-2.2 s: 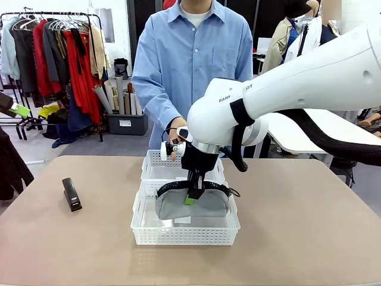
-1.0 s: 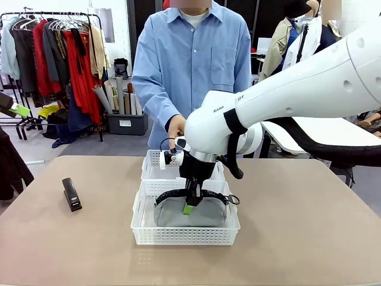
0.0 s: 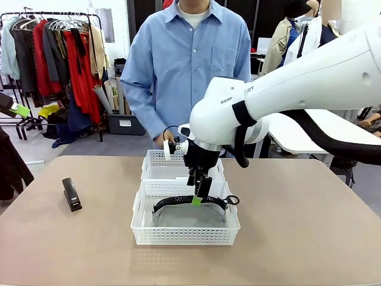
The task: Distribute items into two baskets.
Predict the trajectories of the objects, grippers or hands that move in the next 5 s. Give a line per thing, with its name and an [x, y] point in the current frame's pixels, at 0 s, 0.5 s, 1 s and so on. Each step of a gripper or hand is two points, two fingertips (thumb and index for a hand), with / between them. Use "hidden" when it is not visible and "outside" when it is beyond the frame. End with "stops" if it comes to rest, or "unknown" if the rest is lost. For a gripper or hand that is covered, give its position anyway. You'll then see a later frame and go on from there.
human hand: [173, 143]/[168, 153] outside outside outside outside outside outside outside outside outside [123, 132]/[93, 136]
robot's right gripper: [189, 188]/[193, 207] [200, 177]/[205, 198] [212, 169]/[220, 191] [211, 172]/[218, 193] [211, 171]/[218, 193] [212, 170]/[219, 192] [270, 136]/[270, 154] [346, 134]/[342, 148] [377, 147]/[372, 160] stops

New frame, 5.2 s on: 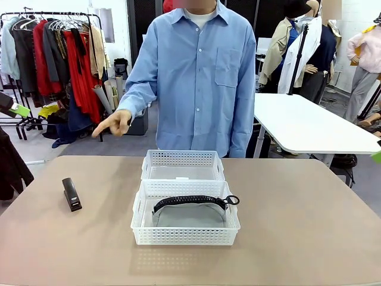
human hand: [123, 132]/[93, 136] [119, 139]/[90, 146] [116, 147]/[88, 157] [115, 148]/[87, 159] [117, 146]/[89, 157] [120, 147]/[92, 157] [123, 148]/[95, 159] stops
robot's left gripper: [27, 114]/[17, 114] [27, 114]/[17, 114] [27, 114]/[17, 114] [27, 114]/[17, 114] [31, 116]/[21, 116] [47, 113]/[35, 115] [57, 119]/[41, 122] [65, 130]/[43, 132] [73, 147]/[45, 150] [75, 160]/[47, 165] [78, 174]/[49, 179]
robot's right gripper: [380, 147]/[374, 159] [380, 147]/[374, 159] [380, 147]/[374, 159] [380, 147]/[374, 159] [380, 147]/[374, 159] [374, 143]/[368, 153] [357, 134]/[351, 140] [351, 131]/[345, 136] stops

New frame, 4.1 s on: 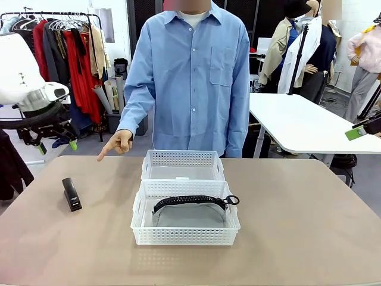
black stapler: [72, 194] [72, 194] [72, 194] [72, 194] [72, 194] [72, 194] [70, 195] [70, 195] [71, 193] [61, 159] [46, 133]
human hand: [124, 150]/[98, 160] [123, 150]/[97, 160] [122, 150]/[96, 160] [121, 150]/[95, 161] [121, 150]/[95, 161] [121, 150]/[95, 160] [126, 144]/[102, 151] [158, 150]/[152, 155] outside outside outside
robot's left gripper: [74, 150]/[46, 153] [76, 163]/[47, 168] [78, 176]/[49, 181] [81, 185]/[52, 190] [82, 191]/[53, 196] [82, 196]/[57, 201] [77, 200]/[66, 202] [77, 200]/[66, 202] [78, 198]/[67, 200] [68, 162]/[59, 162] [49, 139]/[44, 138]

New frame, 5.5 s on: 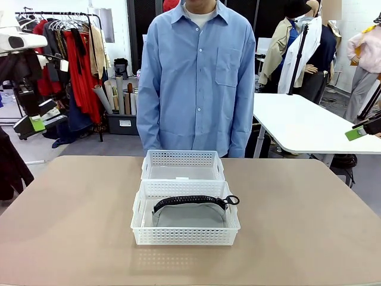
black stapler: [39, 122] [40, 123] [40, 123] [40, 123] [40, 123] [40, 123] [44, 123] [65, 122] [85, 121] [105, 122] [128, 127]
human hand: outside outside outside [191, 118]/[193, 123] [189, 120]/[188, 129] [187, 121]/[182, 135] [186, 123]/[177, 140] [188, 123]/[180, 140] [191, 123]/[183, 140] [193, 123]/[185, 140] [195, 123]/[187, 140]
robot's left gripper: [40, 129]/[39, 127] [41, 130]/[39, 128] [41, 131]/[39, 128] [41, 131]/[39, 128] [41, 131]/[39, 128] [41, 131]/[39, 128] [41, 131]/[39, 128] [42, 131]/[40, 128] [74, 130]/[73, 127] [105, 128]/[105, 124] [131, 127]/[131, 123]

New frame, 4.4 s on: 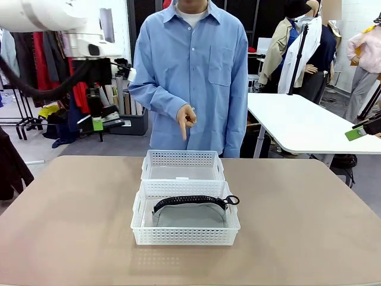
black stapler: [101, 121] [124, 126] [147, 131] [170, 136] [173, 148] [177, 159] [180, 169] [180, 176] [180, 179] [181, 182] [181, 182]
robot's left gripper: [99, 129]/[99, 125] [126, 126]/[127, 123] [152, 134]/[152, 130] [168, 142]/[167, 138] [176, 152]/[175, 147] [178, 163]/[178, 158] [179, 175]/[178, 170] [180, 185]/[179, 181] [179, 185]/[179, 181] [180, 183]/[179, 175] [178, 170]/[176, 159]

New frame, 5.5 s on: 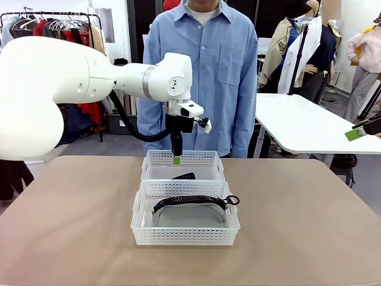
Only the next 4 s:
robot's left gripper: [177, 163]/[176, 152] [177, 165]/[176, 154] [178, 165]/[176, 154] [176, 161]/[173, 151] [146, 127]/[138, 120] [103, 115]/[91, 111] [72, 105]/[59, 103] [68, 107]/[59, 105] [63, 109]/[55, 106]

